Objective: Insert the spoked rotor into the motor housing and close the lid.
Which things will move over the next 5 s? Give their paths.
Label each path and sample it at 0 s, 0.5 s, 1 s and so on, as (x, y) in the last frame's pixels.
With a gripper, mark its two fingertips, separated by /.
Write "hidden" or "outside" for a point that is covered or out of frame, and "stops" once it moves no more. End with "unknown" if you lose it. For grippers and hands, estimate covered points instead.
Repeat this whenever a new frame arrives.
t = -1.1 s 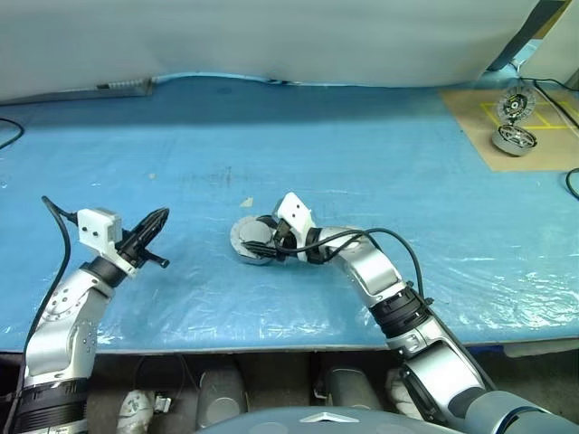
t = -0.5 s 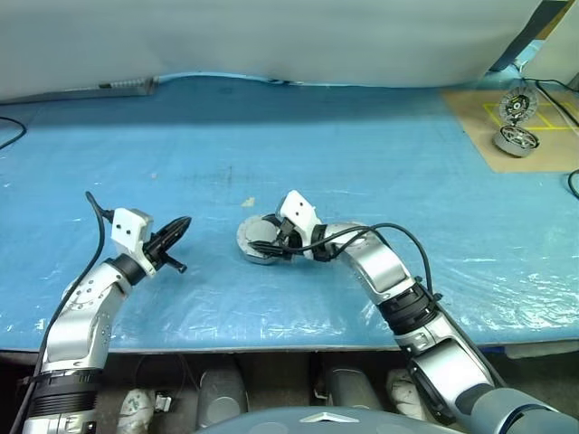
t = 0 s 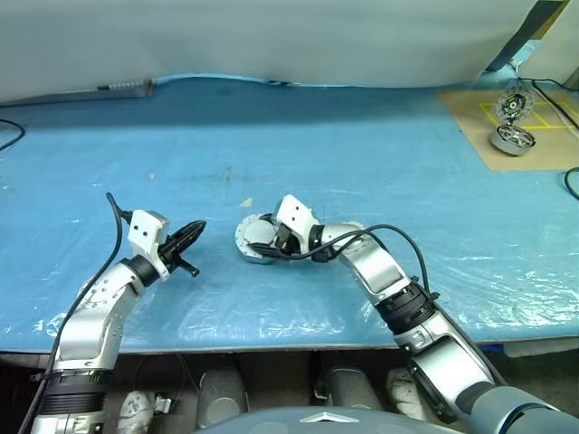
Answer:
round silver motor housing: (258, 239) (262, 238) (263, 238) (266, 240) (270, 241) (270, 241) (270, 241) (270, 241) (273, 196) (261, 193) (246, 200)
left gripper: (204, 222)/(197, 273) (214, 209)/(208, 259) (238, 224)/(225, 256) (248, 233)/(236, 261) (252, 232)/(241, 261) (252, 231)/(240, 261) (252, 231)/(240, 261) (255, 229)/(249, 240) (236, 192)/(233, 198) (237, 188)/(239, 212) (249, 187)/(249, 219)
right gripper: (247, 245)/(261, 217) (253, 246)/(265, 217) (254, 245)/(266, 217) (254, 246)/(267, 218) (260, 251)/(275, 225) (267, 246)/(277, 238) (276, 241)/(281, 249) (281, 241)/(286, 249) (289, 198)/(293, 209) (276, 195)/(280, 206) (264, 200)/(270, 211)

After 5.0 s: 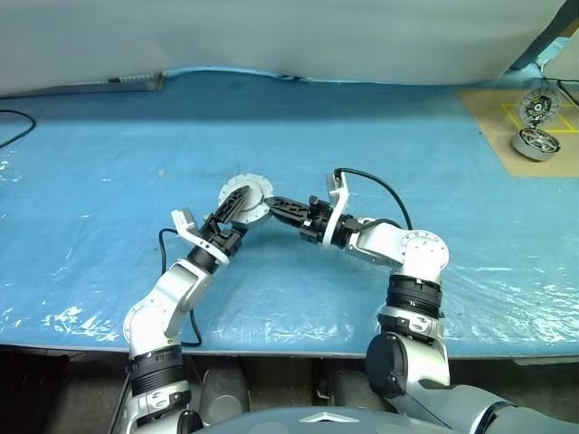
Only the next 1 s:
round silver motor housing: (246, 200) (240, 188) (235, 173)
left gripper: (249, 187)/(249, 219) (244, 177)/(243, 200) (237, 163)/(236, 180)
right gripper: (264, 200)/(270, 211) (277, 212)/(292, 211) (293, 228)/(320, 211)

